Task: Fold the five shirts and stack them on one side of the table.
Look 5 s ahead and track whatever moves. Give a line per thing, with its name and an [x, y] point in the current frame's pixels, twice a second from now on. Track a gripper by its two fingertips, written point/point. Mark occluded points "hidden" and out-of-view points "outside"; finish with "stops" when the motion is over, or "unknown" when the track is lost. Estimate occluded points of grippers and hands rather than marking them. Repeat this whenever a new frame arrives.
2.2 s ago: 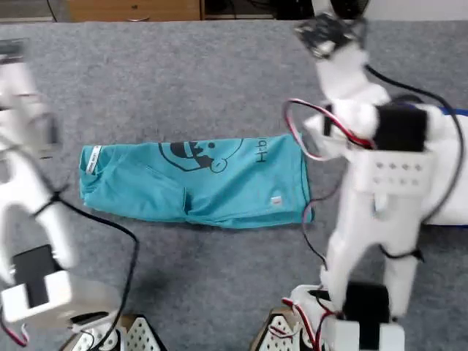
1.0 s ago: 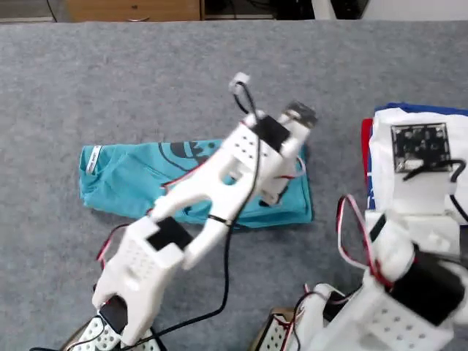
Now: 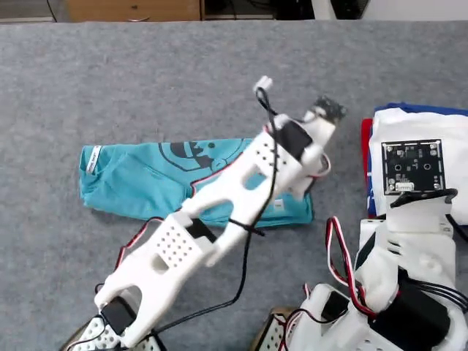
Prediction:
teal printed shirt: [196, 182] [196, 182] [196, 183] [196, 184] [196, 184] [196, 184] [196, 184] [196, 183] [189, 182] [178, 183] [166, 181]
left gripper: [295, 196]/[289, 191] [284, 197]/[279, 192] [291, 210]/[285, 204] [296, 204]/[286, 195] [301, 198]/[286, 185] [306, 202]/[289, 186] [308, 197]/[291, 183] [300, 195]/[291, 187] [282, 186]/[275, 181] [253, 173]/[246, 169] [213, 164]/[205, 161]

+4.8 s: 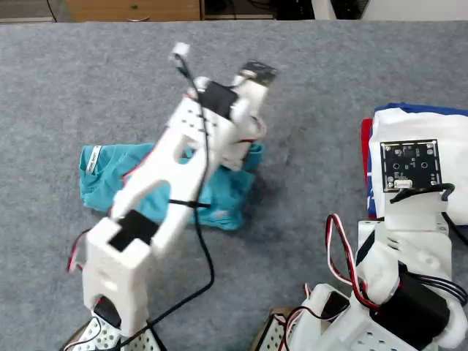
teal printed shirt: [172, 183] [158, 178] [143, 174] [135, 174] [132, 175] [134, 176] stops
left gripper: [235, 165]/[228, 162] [178, 161]/[171, 160] [121, 157]/[114, 158] [95, 161]/[87, 162] [90, 167]/[83, 166] [98, 169]/[81, 165] [100, 163]/[79, 159] [93, 152]/[76, 151] [79, 148]/[65, 150] [103, 135]/[88, 136] [111, 145]/[99, 144]

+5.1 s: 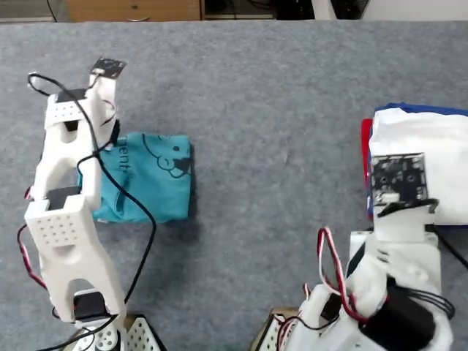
left gripper: [112, 148]/[100, 148] [97, 137]/[84, 136] [99, 170]/[88, 168] [102, 197]/[91, 193] outside outside outside outside outside outside outside
right gripper: [382, 265]/[391, 265] [377, 272]/[385, 272] [377, 272]/[385, 272] [370, 268]/[378, 268] [335, 245]/[343, 243] [300, 223]/[308, 219] [243, 202]/[251, 197] [191, 202]/[199, 196] [176, 206]/[184, 199] [135, 197]/[141, 190] [104, 211]/[109, 204]

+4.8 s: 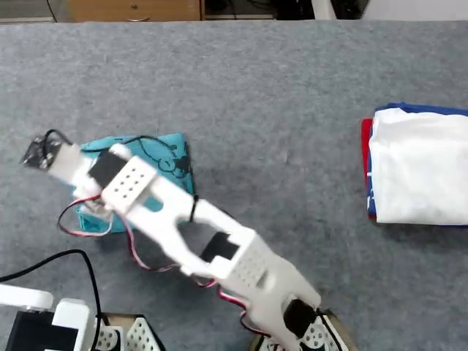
teal printed shirt: [134, 184] [132, 187] [132, 189] [132, 189] [132, 188] [132, 186] [137, 180] [194, 164] [234, 154] [240, 150] [245, 147]
right gripper: [109, 209]/[114, 202] [97, 214]/[101, 207] [116, 187]/[122, 179] [141, 173]/[150, 167] [147, 183]/[162, 175] [148, 192]/[170, 180] [162, 183]/[178, 174] [227, 153]/[234, 148] [263, 137]/[271, 131] [262, 132]/[273, 125] [248, 142]/[265, 134]

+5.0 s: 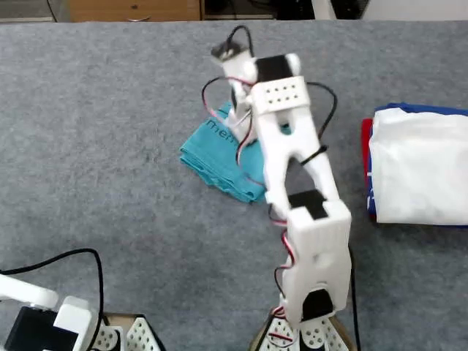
teal printed shirt: [245, 147] [246, 148] [246, 149] [246, 150] [246, 150] [246, 150] [246, 150] [246, 150] [247, 147] [250, 144] [282, 149]
right gripper: [248, 142]/[265, 134] [242, 142]/[267, 133] [237, 143]/[269, 132] [240, 152]/[277, 140] [258, 175]/[293, 163] [249, 166]/[287, 148] [231, 143]/[263, 138] [231, 149]/[259, 145] [241, 147]/[258, 146] [254, 141]/[263, 141] [292, 141]/[301, 141]

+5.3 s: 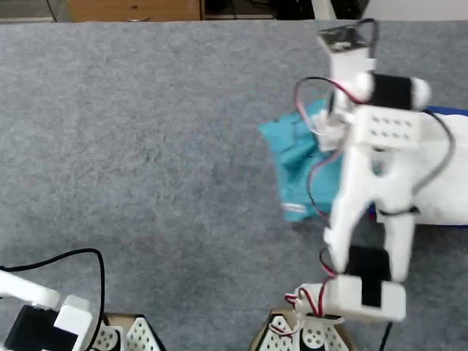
teal printed shirt: [320, 158] [392, 151] [416, 144] [423, 146] [422, 148] [421, 149] stops
right gripper: [334, 151]/[343, 151] [399, 156]/[408, 157] [429, 151]/[438, 153] [448, 147]/[457, 150] [441, 149]/[459, 153] [430, 152]/[457, 157] [409, 162]/[445, 163] [389, 171]/[432, 170] [391, 173]/[435, 171] [391, 178]/[436, 174] [388, 181]/[435, 174]

